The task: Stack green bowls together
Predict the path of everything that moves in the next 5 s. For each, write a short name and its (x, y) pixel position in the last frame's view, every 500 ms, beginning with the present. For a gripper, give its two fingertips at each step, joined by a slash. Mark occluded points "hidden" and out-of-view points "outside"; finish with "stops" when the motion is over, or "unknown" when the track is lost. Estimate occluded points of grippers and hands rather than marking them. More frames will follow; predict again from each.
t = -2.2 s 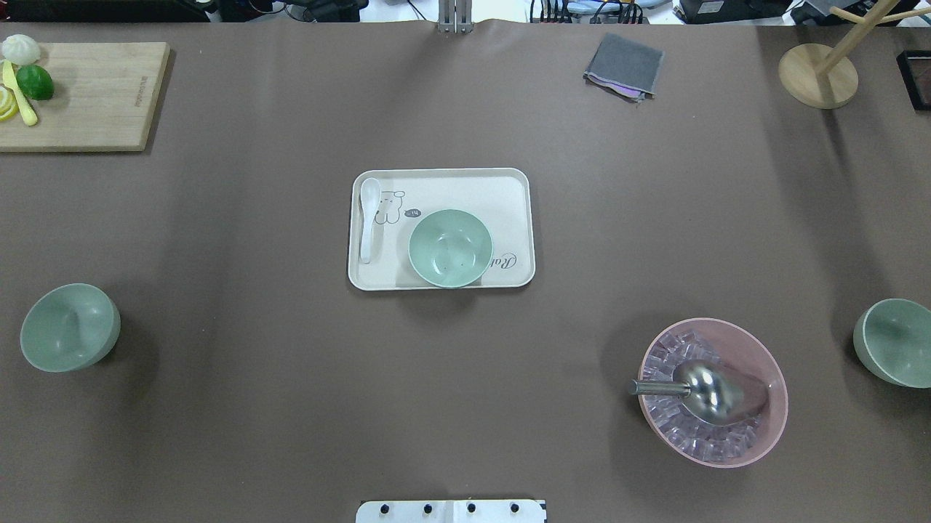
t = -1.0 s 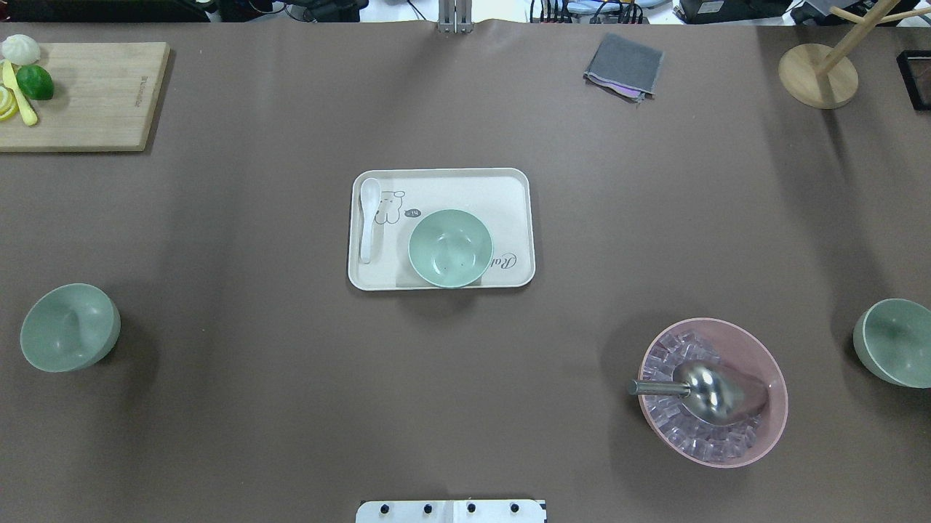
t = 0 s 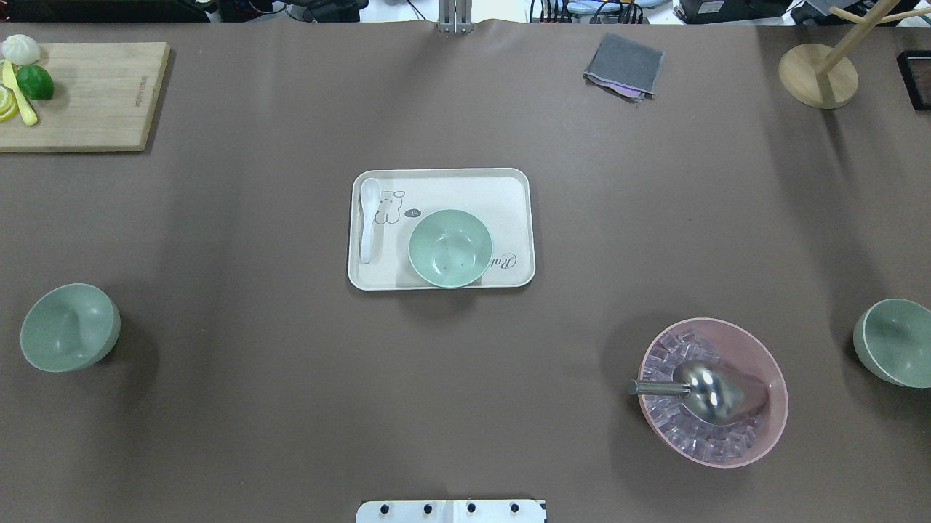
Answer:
green bowl: (70, 327) (70, 327) (70, 327) (70, 327) (70, 327) (70, 327) (72, 327) (78, 325) (108, 297) (190, 213) (249, 163)
robot's left gripper: outside outside outside outside outside/(18, 231) (4, 303)/(48, 300) (26, 322)/(45, 321) (33, 327)/(35, 326) (63, 314)/(65, 313) (151, 227)/(152, 226) (203, 179)/(205, 177)

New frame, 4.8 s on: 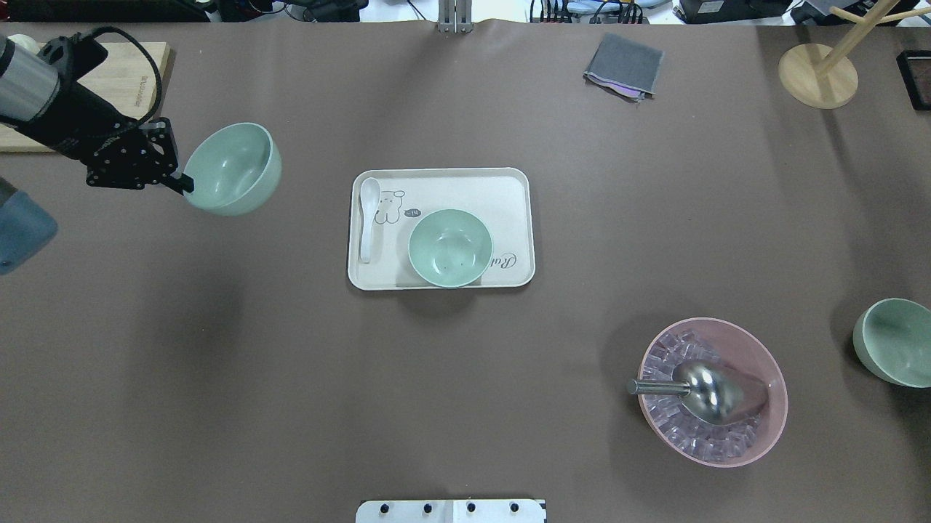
green bowl: (233, 169) (276, 153) (289, 152) (292, 151) (304, 161) (347, 184) (406, 212) (444, 230) (450, 232) (451, 243) (451, 244)
green bowl: (899, 343) (899, 343) (899, 343) (900, 343) (893, 332) (883, 308) (874, 278) (868, 260) (868, 259) (859, 244) (792, 169)
robot's left gripper: (187, 191)/(189, 190) (232, 173)/(234, 172) (247, 174)/(249, 173) (249, 173)/(250, 172) (252, 175)/(253, 174) (317, 215)/(319, 214) (380, 232)/(382, 231) (405, 246)/(407, 246) (408, 244)/(409, 243) (395, 243)/(424, 230) (341, 212)/(388, 187)
robot's right gripper: outside outside outside (929, 344)/outside (922, 333)/(923, 332) (901, 300)/(902, 300) (894, 275)/(896, 275) (889, 260)/(890, 261) (889, 260)/(890, 260) (881, 249)/(883, 250) (813, 178)/(814, 179)

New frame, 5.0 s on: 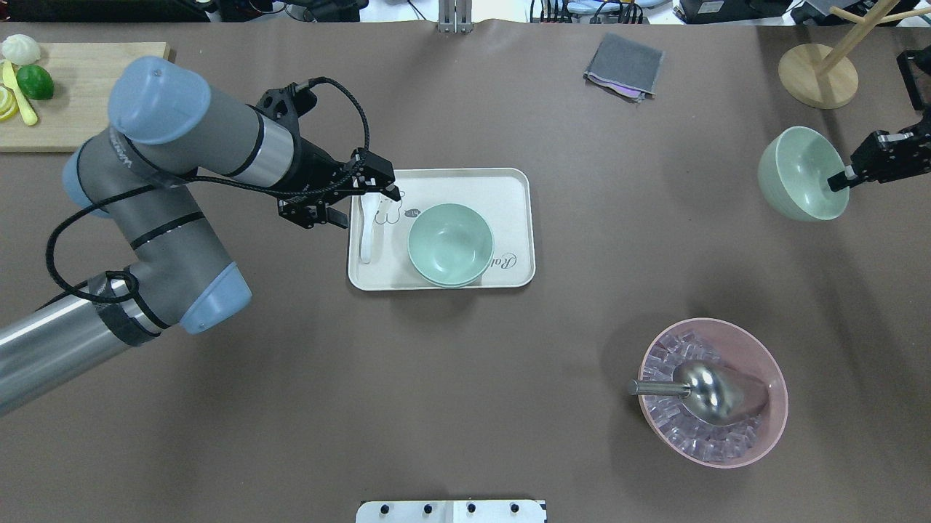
green bowl: (803, 174) (689, 174) (580, 198) (508, 215) (480, 220) (464, 224) (453, 228) (444, 234) (446, 236) stops
robot's left gripper: (347, 217)/(394, 192) (261, 174)/(306, 147) (184, 164)/(229, 141) (178, 166)/(223, 143) (178, 169)/(223, 147) (180, 171)/(225, 149) (180, 171)/(225, 149) (181, 171)/(226, 148) (182, 170)/(227, 147) (121, 119)/(167, 94) outside
robot's right gripper: (822, 183)/(823, 183) (693, 161)/(695, 162) (579, 199)/(581, 200) (542, 222)/(545, 223) (511, 225)/(513, 226) (497, 230)/(500, 230) (488, 230)/(490, 230) (474, 218)/(488, 220) (483, 179)/(528, 190) (569, 121)/(616, 140) (737, 103)/(787, 107)

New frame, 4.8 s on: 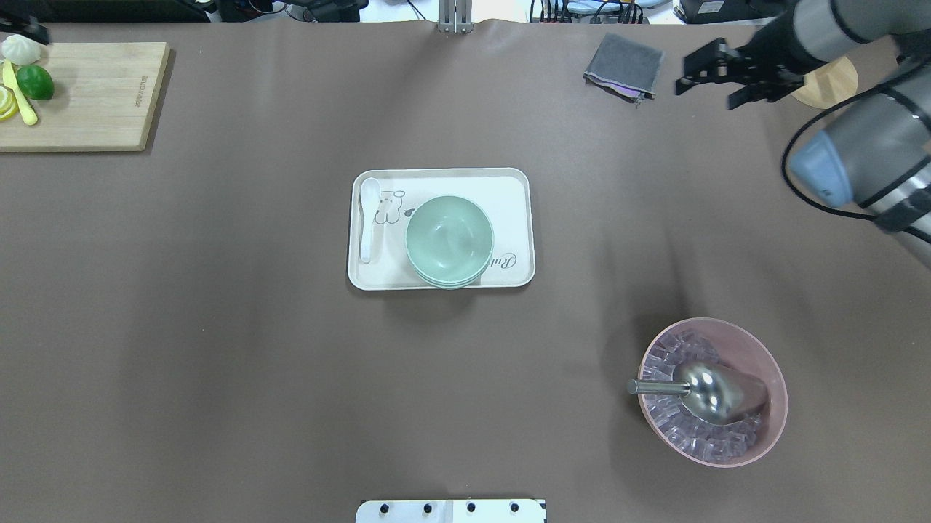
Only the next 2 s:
robot's left gripper: outside/(40, 39) outside outside outside outside
robot's right gripper: (678, 90)/(726, 102) (828, 142)/(880, 137) outside outside outside

